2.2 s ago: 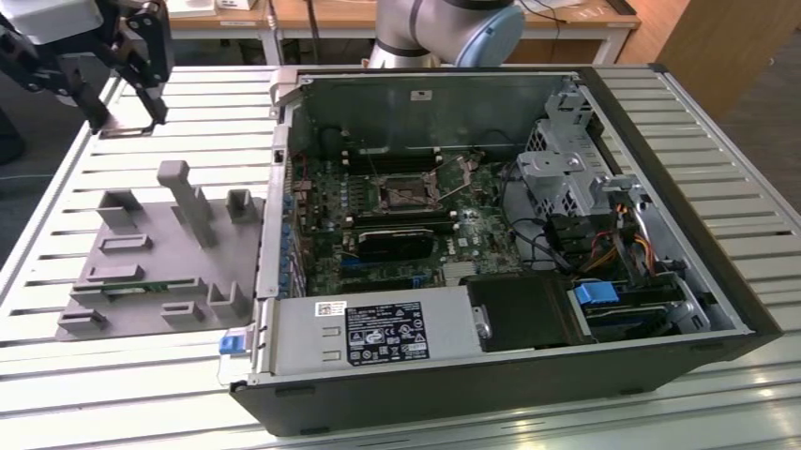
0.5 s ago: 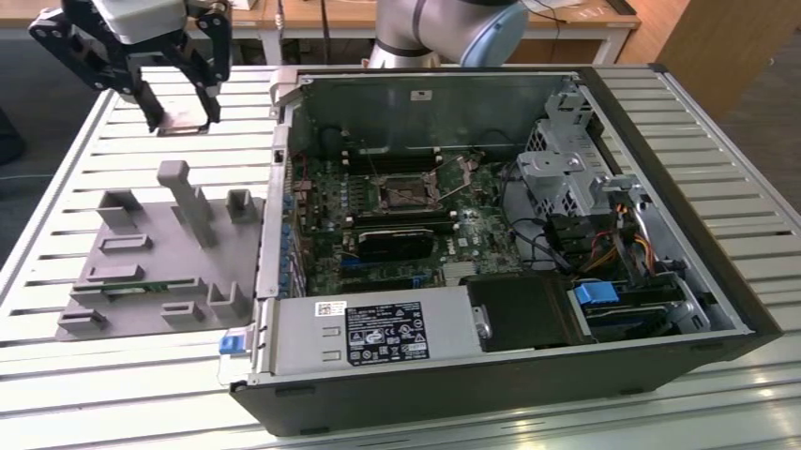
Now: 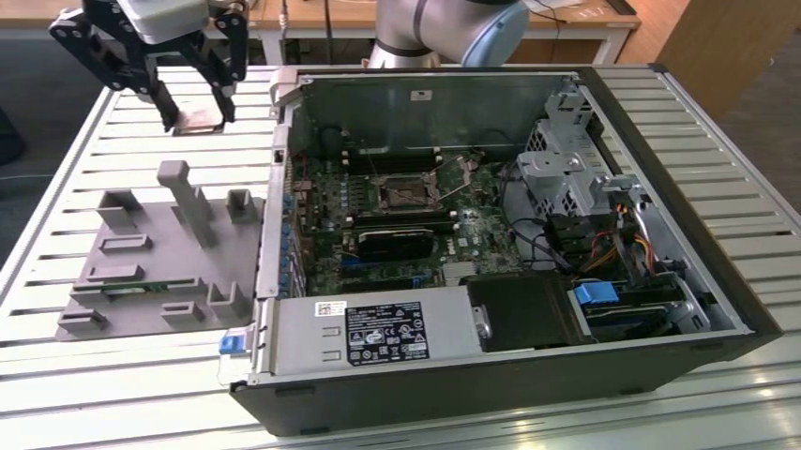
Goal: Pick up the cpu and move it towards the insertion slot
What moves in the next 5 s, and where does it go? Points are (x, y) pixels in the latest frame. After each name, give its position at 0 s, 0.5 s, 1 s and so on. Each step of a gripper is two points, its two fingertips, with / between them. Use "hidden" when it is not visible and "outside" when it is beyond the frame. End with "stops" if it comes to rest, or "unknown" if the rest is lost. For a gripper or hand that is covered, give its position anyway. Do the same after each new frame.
square silver CPU: (198, 120) (213, 119) (228, 116) (242, 115) (258, 114) (275, 113) (293, 113) (309, 112) (325, 111) (341, 111) (358, 111)
gripper: (229, 115)/(180, 119) (244, 115)/(195, 119) (258, 114)/(209, 119) (272, 114)/(224, 118) (287, 114)/(239, 118) (303, 113)/(256, 117) (320, 113)/(273, 117) (336, 112)/(290, 116) (353, 112)/(306, 116) (368, 112)/(322, 115) (384, 111)/(338, 115)

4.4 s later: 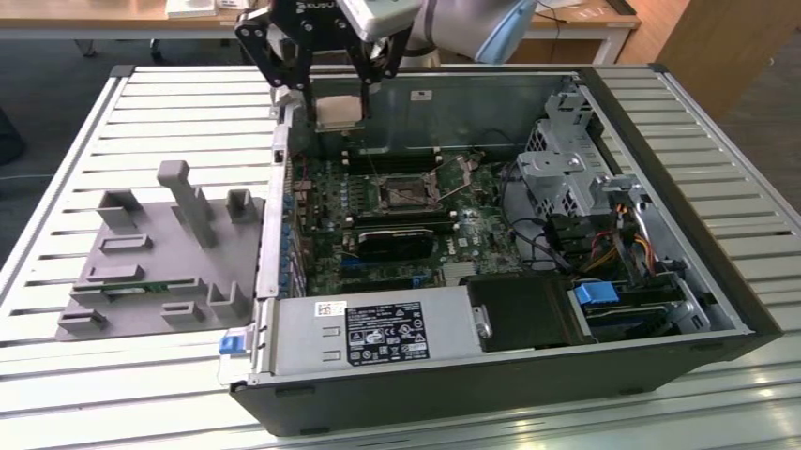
square silver CPU: (338, 111) (354, 111) (372, 111) (390, 110) (408, 110) (418, 110) (428, 109) (430, 106) (430, 103) (427, 99) (424, 97)
gripper: (365, 112)/(319, 116) (380, 111)/(335, 115) (396, 111)/(351, 115) (414, 111)/(369, 114) (430, 110)/(386, 114) (443, 110)/(399, 114) (450, 109)/(407, 112) (452, 105)/(410, 109) (452, 102)/(410, 105) (448, 99)/(408, 102) (444, 97)/(405, 99)

